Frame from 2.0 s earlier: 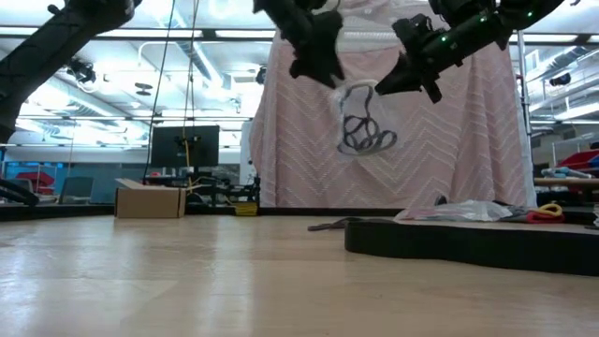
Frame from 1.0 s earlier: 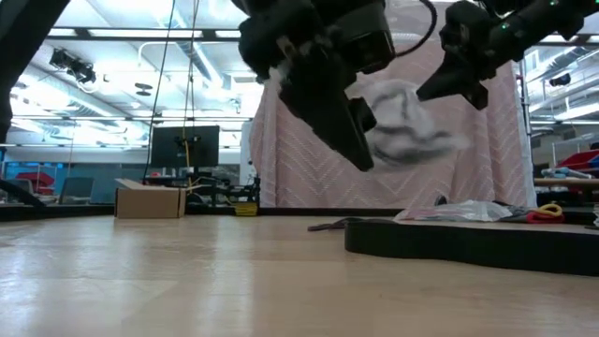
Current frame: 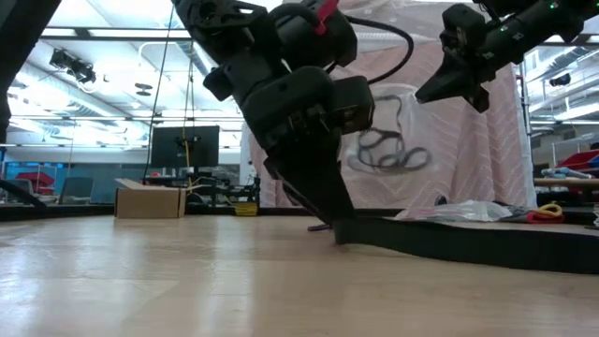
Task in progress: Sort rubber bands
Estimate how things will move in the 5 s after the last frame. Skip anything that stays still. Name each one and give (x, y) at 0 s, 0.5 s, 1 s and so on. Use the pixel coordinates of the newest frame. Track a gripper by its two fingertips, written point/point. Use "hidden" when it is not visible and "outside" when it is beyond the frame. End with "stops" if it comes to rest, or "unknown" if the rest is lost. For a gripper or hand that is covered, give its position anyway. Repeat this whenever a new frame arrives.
clear plastic bag with dark bands: (390, 130) (405, 137) (397, 118) (397, 129) (380, 134) (358, 127) (364, 124) (366, 121) (367, 117) (370, 116) (375, 116)
wide black rubber band: (480, 243) (409, 230) (350, 86) (343, 21) (345, 25) (355, 33) (352, 41) (352, 52) (351, 63) (351, 80) (351, 100)
robot's left gripper: (349, 245)/(349, 240) (349, 201)/(350, 201) (345, 52)/(345, 52) outside outside (347, 9)/(347, 9) (346, 20)/(346, 20) (341, 28)/(341, 28) (351, 49)/(351, 49) (349, 74)/(349, 74) (354, 94)/(354, 94)
robot's right gripper: (418, 99)/(418, 99) (416, 96)/(416, 96) (418, 96)/(418, 96) (404, 89)/(404, 89) (390, 98)/(390, 98) (383, 91)/(383, 92) (381, 85)/(381, 85) (379, 83)/(379, 83) (376, 74)/(376, 74) (377, 66)/(377, 66) (367, 56)/(367, 56)

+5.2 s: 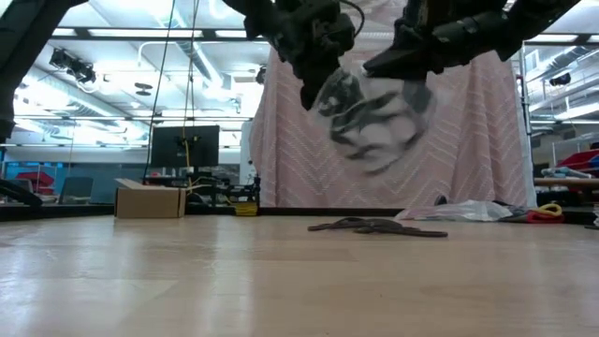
clear plastic bag with dark bands: (376, 116) (369, 125) (362, 133) (360, 127) (360, 117) (360, 107) (359, 104) (357, 102) (356, 101) (360, 104) (364, 106)
wide black rubber band: (351, 109) (342, 115) (334, 122) (327, 119) (321, 113) (315, 108) (314, 105) (314, 104) (314, 102) (322, 104) (330, 106)
robot's left gripper: (353, 99)/(353, 98) (324, 99)/(324, 97) (337, 72)/(337, 70) (321, 44)/(321, 42) (279, 79)/(279, 77) (270, 109)/(273, 102) (270, 118)/(276, 110) (273, 106)/(281, 100) (281, 104)/(282, 103) (308, 60)/(308, 60) (338, 67)/(338, 67)
robot's right gripper: (365, 74)/(365, 74) (366, 89)/(366, 89) (368, 99)/(368, 99) (357, 68)/(357, 68) (358, 66)/(358, 66) (358, 67)/(358, 67) (357, 65)/(357, 65) (357, 64)/(357, 64) (357, 63)/(357, 63) (358, 69)/(358, 69) (358, 69)/(358, 69)

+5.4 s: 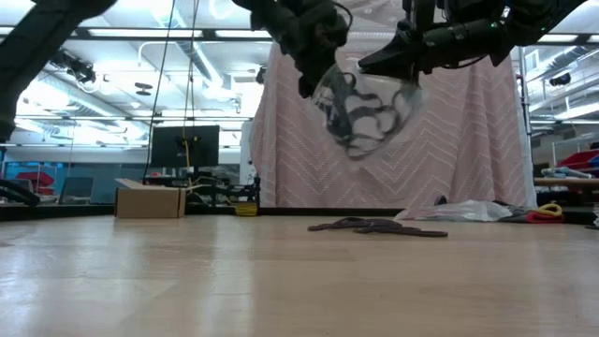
clear plastic bag with dark bands: (367, 109) (361, 91) (355, 74) (353, 64) (354, 65) (356, 66) (355, 67) (355, 68) (354, 71) (353, 77) (358, 72)
wide black rubber band: (337, 108) (332, 89) (327, 69) (324, 58) (324, 58) (326, 58) (325, 61) (327, 63) (329, 68) (327, 75) (327, 69)
robot's left gripper: (347, 91)/(347, 91) (343, 76)/(343, 73) (344, 48)/(344, 45) (306, 28)/(306, 25) (307, 56)/(308, 55) (319, 38)/(320, 36) (310, 24)/(311, 21) (318, 39)/(319, 36) (340, 47)/(340, 45) (339, 50)/(339, 49) (331, 24)/(332, 23)
robot's right gripper: (359, 68)/(359, 68) (361, 74)/(361, 74) (357, 51)/(357, 51) (359, 31)/(359, 31) (359, 29)/(359, 29) (359, 30)/(359, 30) (359, 30)/(359, 30) (359, 30)/(359, 30) (359, 33)/(359, 33) (360, 45)/(360, 45) (362, 36)/(362, 36)

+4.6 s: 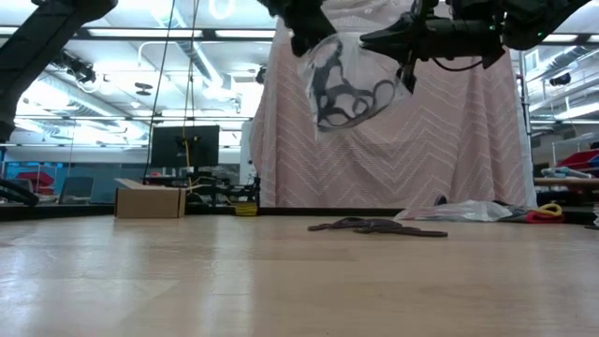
clear plastic bag with dark bands: (353, 79) (358, 66) (378, 7) (372, 11) (367, 14) (361, 27) (358, 47) (354, 65) (340, 74) stops
wide black rubber band: (327, 77) (328, 66) (358, 7) (354, 12) (350, 17) (342, 29) (336, 49) (330, 67) (317, 72) (321, 82) (320, 84)
robot's left gripper: (337, 39)/(337, 38) (326, 28)/(326, 27) outside (293, 22)/(293, 22) (306, 10)/(306, 10) (315, 2)/(315, 2) (330, 19)/(330, 18) (338, 56)/(338, 56) (326, 66)/(326, 65) (317, 43)/(317, 42) (323, 68)/(323, 68)
robot's right gripper: (360, 43)/(360, 43) (364, 24)/(364, 24) outside outside outside outside (357, 15)/(357, 15) (348, 31)/(348, 31) (345, 43)/(345, 43) stops

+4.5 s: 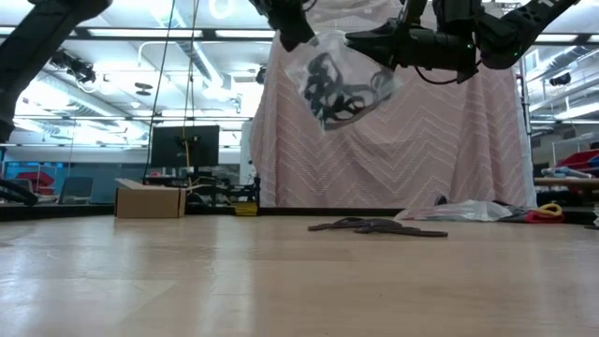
clear plastic bag with dark bands: (340, 78) (337, 78) (334, 78) (325, 86) (326, 88) (362, 44) (357, 4) (332, 60) (303, 67) (298, 76) (302, 85)
wide black rubber band: (321, 82) (320, 84) (319, 86) (314, 95) (318, 94) (353, 51) (341, 16) (318, 71) (292, 74) (292, 85) (295, 95)
robot's left gripper: (317, 43)/(317, 42) (323, 68)/(323, 68) (322, 56)/(322, 56) (315, 19)/(315, 18) (309, 51)/(310, 51) (317, 34)/(318, 34) (335, 8)/(335, 7) (308, 35)/(308, 34) (307, 41)/(307, 41) (299, 53)/(299, 53) (310, 42)/(312, 42)
robot's right gripper: (345, 41)/(345, 41) (345, 40)/(345, 40) (346, 42)/(346, 42) (327, 64)/(327, 64) (337, 51)/(337, 51) (380, 2)/(380, 2) outside (347, 25)/(347, 25) (312, 23)/(312, 23) (310, 35)/(310, 35) (308, 42)/(308, 42)

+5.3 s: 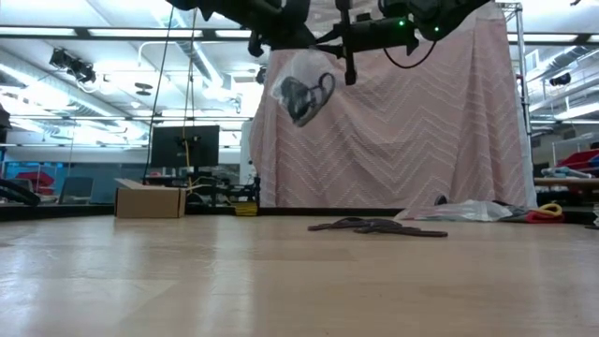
clear plastic bag with dark bands: (305, 87) (310, 89) (312, 89) (314, 73) (309, 51) (297, 55) (293, 79) (291, 80) (290, 80) (295, 80) (295, 77)
wide black rubber band: (296, 96) (300, 97) (303, 98) (303, 85) (293, 64) (279, 69) (275, 95) (273, 96) (271, 97) (278, 100) (279, 94)
robot's left gripper: (312, 46)/(318, 42) (314, 66)/(332, 57) (306, 66)/(326, 60) (287, 66)/(306, 59) (278, 27)/(284, 14) (302, 19)/outside (287, 14)/outside (287, 23)/outside (284, 46)/(283, 26) (284, 34)/(284, 33) (277, 41)/(277, 41)
robot's right gripper: (308, 44)/(308, 44) (308, 43)/(308, 43) (312, 46)/(312, 47) (313, 27)/(313, 27) outside (299, 3)/(299, 3) (293, 25)/(293, 25) (291, 22)/(291, 22) (291, 20)/(291, 20) (291, 18)/(291, 18) (292, 5)/(292, 5)

